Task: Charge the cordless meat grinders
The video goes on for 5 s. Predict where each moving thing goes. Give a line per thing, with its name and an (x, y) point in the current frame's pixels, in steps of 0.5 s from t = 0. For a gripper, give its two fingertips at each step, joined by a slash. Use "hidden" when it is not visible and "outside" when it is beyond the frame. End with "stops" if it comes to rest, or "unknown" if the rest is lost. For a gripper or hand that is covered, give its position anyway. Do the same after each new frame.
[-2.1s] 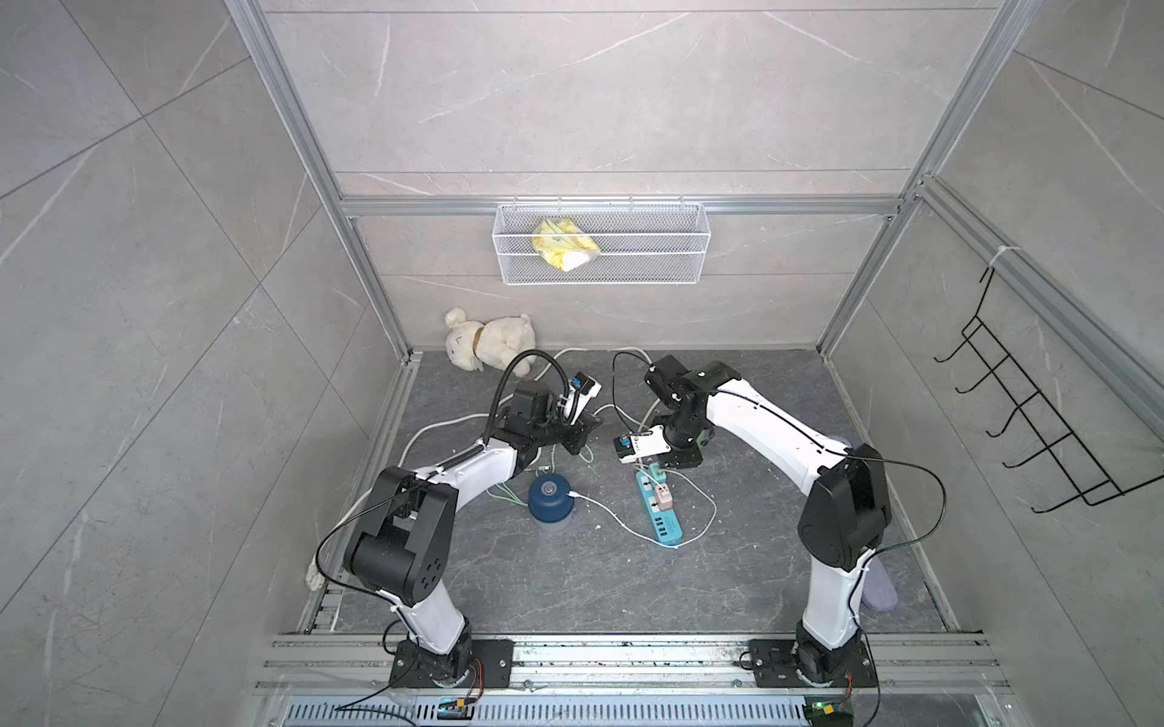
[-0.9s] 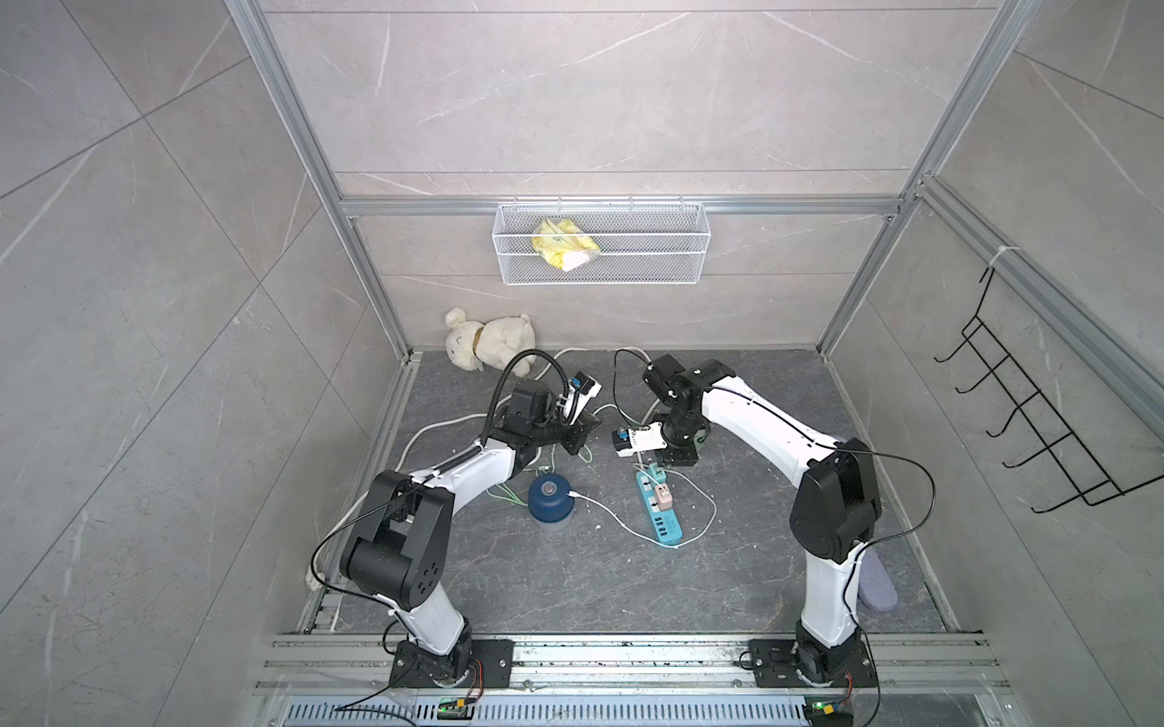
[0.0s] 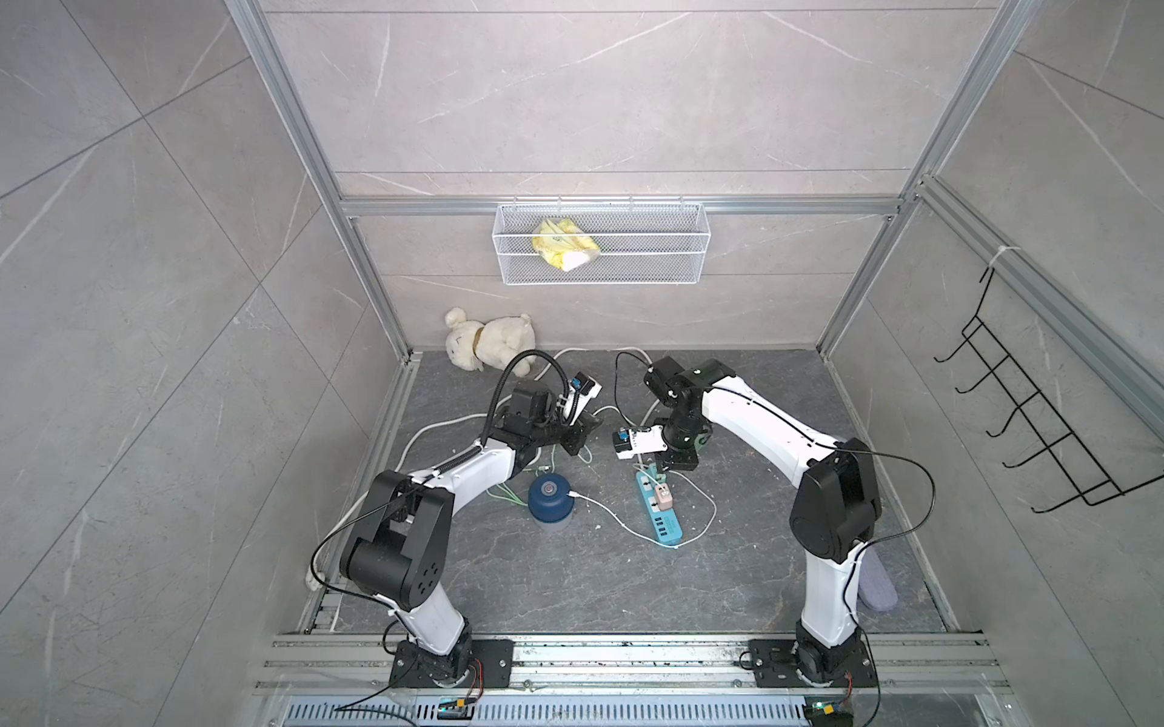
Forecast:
robot's left gripper: (601, 420)/(601, 421) (601, 420)/(601, 421) (601, 421)/(601, 421) (601, 421)/(601, 421) (601, 421)/(601, 421) (601, 421)/(601, 421) (600, 421)/(601, 421) (600, 417)/(600, 417) (603, 422)/(603, 422) (618, 431)/(618, 431) (622, 431)/(622, 431)
robot's right gripper: (661, 471)/(661, 470) (660, 464)/(660, 462) (661, 464)/(661, 462) (662, 467)/(662, 465) (662, 467)/(662, 465) (662, 467)/(662, 465) (661, 465)/(661, 463) (650, 440)/(651, 439) (657, 453)/(659, 453) (667, 467)/(669, 468) (668, 463)/(669, 464)

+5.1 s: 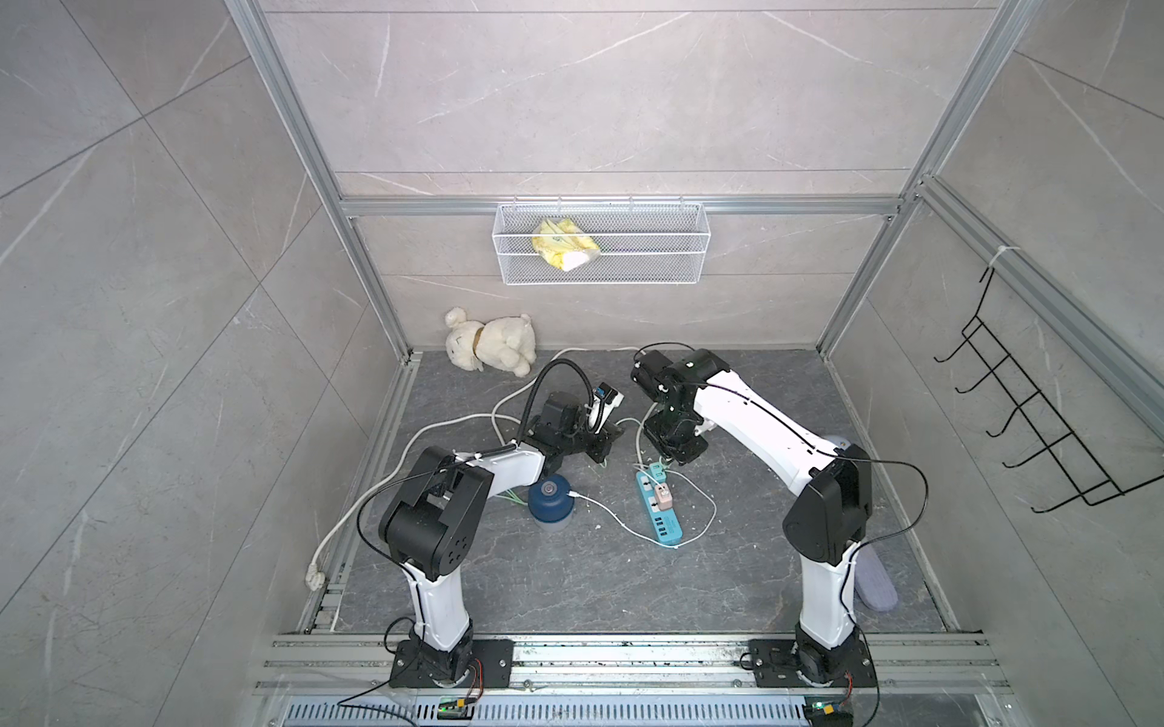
robot's left gripper: (623, 430)/(623, 430) (622, 426)/(622, 426) (622, 430)/(622, 430) (624, 433)/(625, 434) (623, 436)/(623, 436) (622, 433)/(624, 435) (618, 433)/(626, 441) (606, 435)/(615, 444) (603, 438)/(612, 446) (600, 440)/(608, 450) (610, 431)/(622, 445)

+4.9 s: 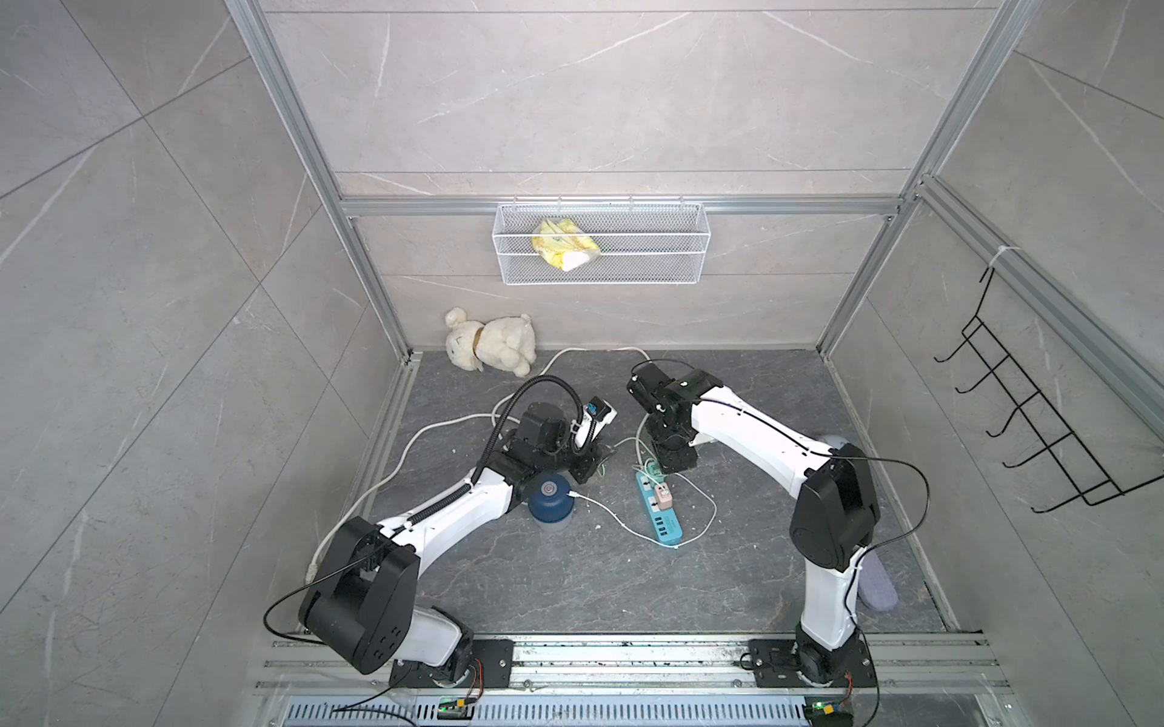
robot's left gripper: (605, 438)/(616, 451) (648, 431)/(662, 446) (651, 449)/(664, 463) (657, 464)/(664, 473) (655, 464)/(659, 469) (656, 469)/(657, 470) (658, 472)/(659, 473) (661, 471)/(662, 473) (661, 473)/(661, 474) stops
robot's right gripper: (663, 441)/(674, 470) (721, 415)/(751, 437) (736, 416)/(769, 430) stops

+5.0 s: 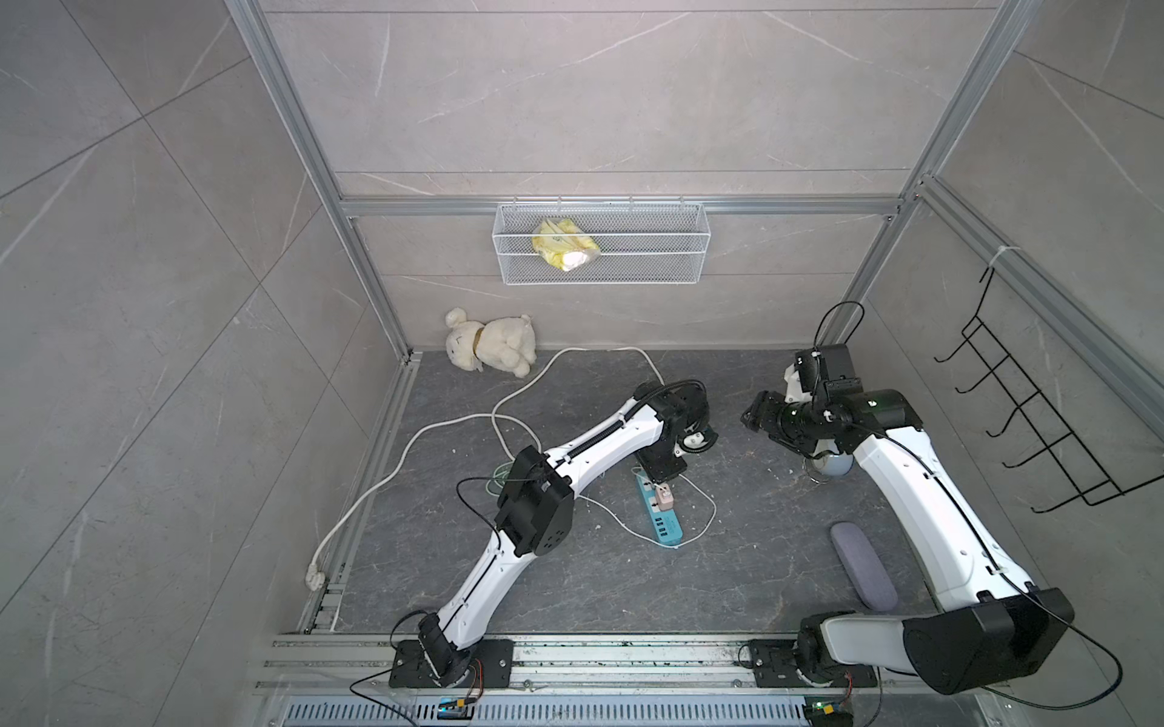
light green charging cable: (573, 465) (573, 465) (573, 465) (573, 465) (573, 465) (570, 457) (582, 421) (644, 385) (667, 377) stops
robot's left gripper: (654, 471)/(662, 483) (659, 457)/(672, 475) (572, 402)/(598, 404) (486, 511)/(508, 494) (497, 502)/(513, 486) (503, 481)/(503, 480) (524, 371)/(525, 370) (628, 331)/(629, 331) (660, 328)/(660, 328) stops
robot's right gripper: (743, 418)/(772, 433) (743, 418)/(773, 433) (741, 402)/(771, 414) (733, 404)/(762, 414) (734, 406)/(763, 416) (738, 405)/(767, 415) (736, 398)/(766, 409) (712, 363)/(731, 373) (710, 336)/(719, 353) (706, 335)/(711, 353) (705, 326)/(706, 334)

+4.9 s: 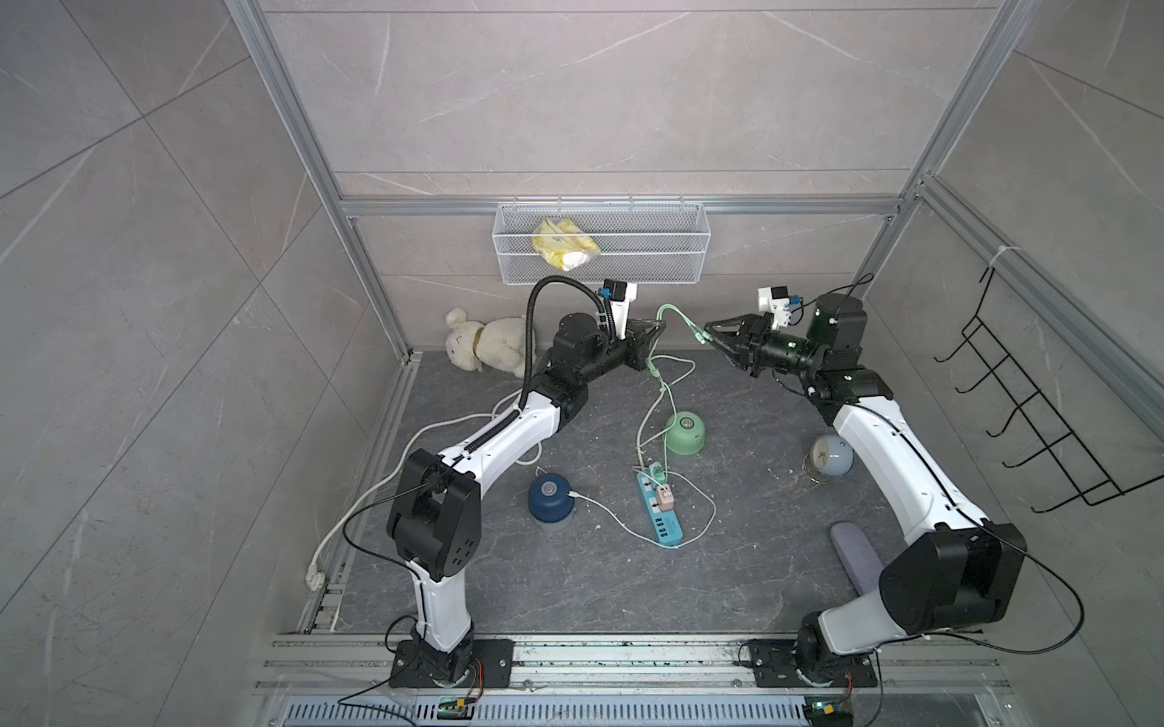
light green charging cable: (669, 374) (669, 374) (670, 374) (671, 373) (672, 373) (673, 374) (667, 399) (673, 419) (676, 434) stops
robot's left gripper: (665, 324)/(665, 324) (667, 325)/(667, 325) (666, 324)/(667, 324) (668, 322)/(668, 322) (671, 323)/(672, 323) (673, 324)/(674, 324) (657, 338)/(676, 342) (673, 350)/(688, 366) (711, 373)/(716, 388) (711, 392)/(713, 400) (711, 395)/(711, 395)
robot's right gripper: (705, 327)/(706, 335) (705, 326)/(705, 331) (717, 346)/(721, 358) (702, 345)/(704, 352) (702, 329)/(702, 338) (702, 326)/(701, 332) (713, 346)/(714, 347) (736, 359)/(737, 359) (723, 389)/(724, 389) (724, 389)/(725, 389) (717, 378)/(733, 381)

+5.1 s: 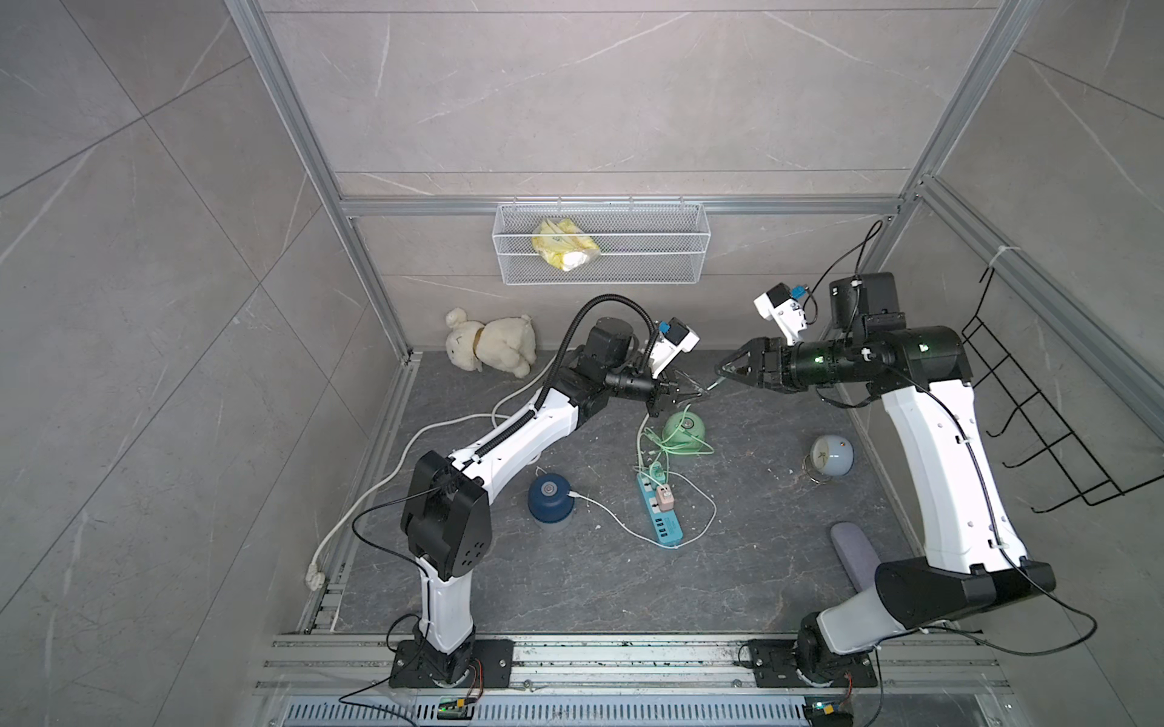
robot's left gripper: (709, 396)/(710, 396) (717, 379)/(718, 379) (725, 364)/(726, 364) (727, 359)/(727, 359) (720, 359)/(729, 361) (666, 319)/(683, 319) (694, 364)/(706, 361) (699, 370)/(700, 370) stops
robot's right gripper: (717, 370)/(737, 375) (724, 360)/(735, 369) (721, 345)/(729, 351) (718, 342)/(723, 346) (718, 340)/(719, 341) (723, 379)/(724, 379) (703, 391)/(704, 391) (695, 390)/(696, 389) (696, 408)/(710, 398) (684, 384)/(694, 375) (689, 385)/(696, 379)

